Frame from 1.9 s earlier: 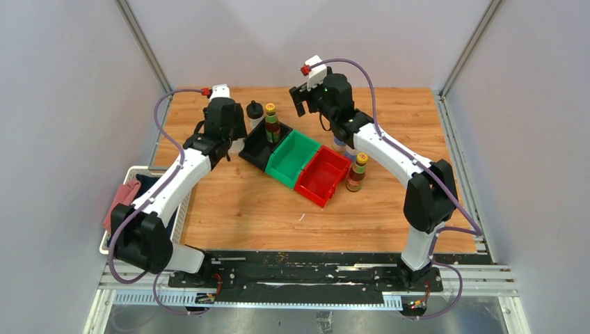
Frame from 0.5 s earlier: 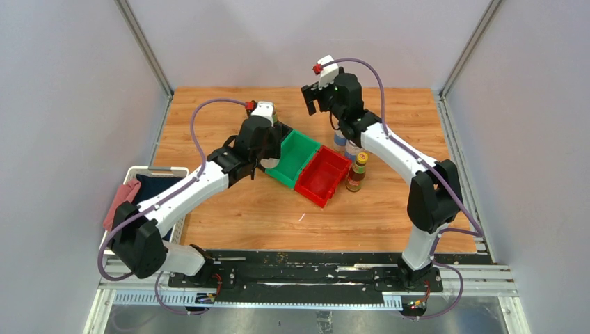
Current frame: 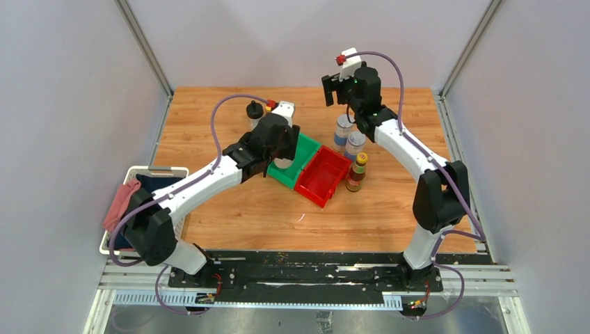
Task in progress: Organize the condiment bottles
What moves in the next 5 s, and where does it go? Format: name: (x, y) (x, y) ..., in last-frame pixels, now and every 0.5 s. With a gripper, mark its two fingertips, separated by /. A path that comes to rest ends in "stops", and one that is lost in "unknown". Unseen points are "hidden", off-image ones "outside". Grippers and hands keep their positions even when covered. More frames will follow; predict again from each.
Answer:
black-capped shaker bottle: (283, 154) (290, 152) (295, 149) (296, 145) (296, 142) (299, 142) (299, 143) stops
robot's left gripper: (277, 140)/(294, 145) (287, 139)/(303, 144) (291, 136)/(307, 142) (292, 135)/(307, 140) (293, 130)/(308, 135) (294, 130)/(308, 136) (294, 131)/(309, 137) stops

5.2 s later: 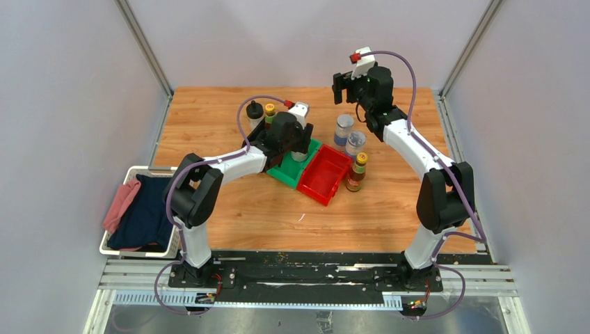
robot's left gripper: (295, 135)/(309, 140) (292, 133)/(311, 140) (285, 114)/(308, 119) (248, 80)/(277, 79) (232, 85)/(255, 78) (237, 104)/(259, 101) (229, 100)/(252, 102) (227, 116)/(249, 121) (228, 106)/(249, 113) (233, 98)/(251, 106) (237, 99)/(255, 108)

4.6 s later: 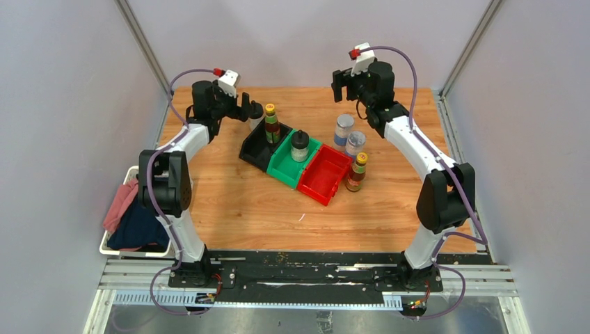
robot's left gripper: (234, 99)/(253, 107) (238, 96)/(255, 106) (241, 99)/(258, 109) (243, 102)/(259, 112) (246, 103)/(261, 114) (249, 104)/(264, 115) (252, 105)/(267, 115) (254, 106)/(265, 114) stops

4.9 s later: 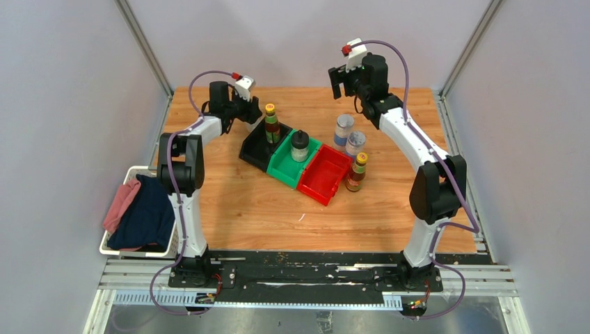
black-capped shaker bottle: (253, 116) (249, 118) (246, 117) (238, 110) (236, 110) (232, 122) (231, 131) (237, 139) (248, 151) (259, 162) (268, 162)
robot's left gripper: (251, 108)/(262, 114) (246, 107)/(258, 113) (243, 105)/(255, 110) (233, 97)/(247, 100) (228, 96)/(244, 99) (226, 107)/(242, 110) (225, 116)/(242, 120) (231, 122)/(248, 126) (242, 134)/(259, 138) (253, 147)/(270, 152) (264, 147)/(280, 153)
robot's right gripper: (332, 83)/(355, 73) (329, 83)/(352, 73) (327, 85)/(349, 74) (325, 84)/(348, 73) (320, 86)/(343, 76) (316, 92)/(339, 81) (318, 92)/(341, 81) (318, 96)/(340, 85) (319, 97)/(342, 86) stops

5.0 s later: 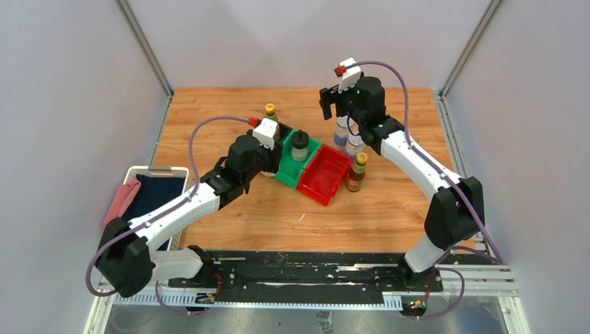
black-capped shaker bottle: (268, 162) (277, 164) (283, 160) stops
robot's left gripper: (265, 147)/(281, 153) (275, 149)/(291, 156) (283, 144)/(298, 151) (285, 146)/(300, 153) (286, 146)/(300, 154) (287, 145)/(301, 153) (285, 145)/(299, 152) stops

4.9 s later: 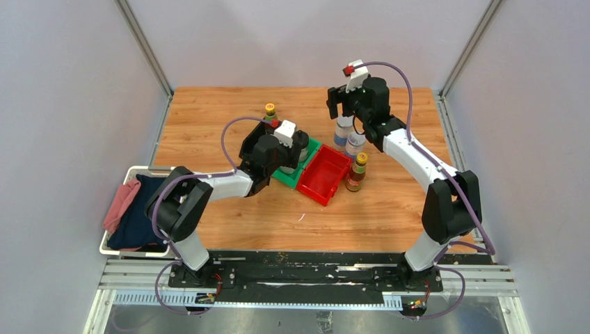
robot's left gripper: (282, 143)/(299, 151) (282, 142)/(300, 150) (276, 125)/(301, 133) (268, 67)/(299, 73) (291, 82)/(317, 92) (319, 99)/(340, 110) (328, 105)/(345, 117) (328, 144)/(336, 166) (336, 149)/(344, 172) (349, 150)/(355, 173) (355, 156)/(360, 177)
robot's right gripper: (327, 102)/(350, 93) (327, 102)/(350, 93) (327, 102)/(349, 93) (330, 103)/(352, 94) (354, 87)/(382, 81) (382, 81)/(411, 85) (387, 80)/(418, 84) stops

